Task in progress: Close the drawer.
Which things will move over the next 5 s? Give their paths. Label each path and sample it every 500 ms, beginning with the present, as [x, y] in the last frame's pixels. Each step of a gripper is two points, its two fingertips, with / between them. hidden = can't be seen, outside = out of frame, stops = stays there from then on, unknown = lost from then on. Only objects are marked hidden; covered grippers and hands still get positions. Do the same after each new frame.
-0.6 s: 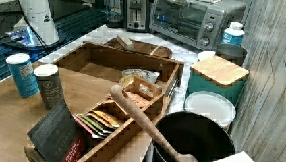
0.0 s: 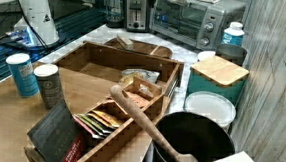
wooden drawer: [120, 74] [120, 74] [120, 74] [120, 74] [120, 74] [118, 76] [117, 77] [104, 90] [83, 110] hidden hidden
black robot gripper: outside outside outside [151, 37]/[149, 35] [137, 53]/[136, 51] [137, 55]/[135, 53] [136, 57]/[135, 55] [129, 66]/[128, 64] [118, 80]/[116, 77] [114, 83]/[112, 80] [111, 85]/[109, 82]

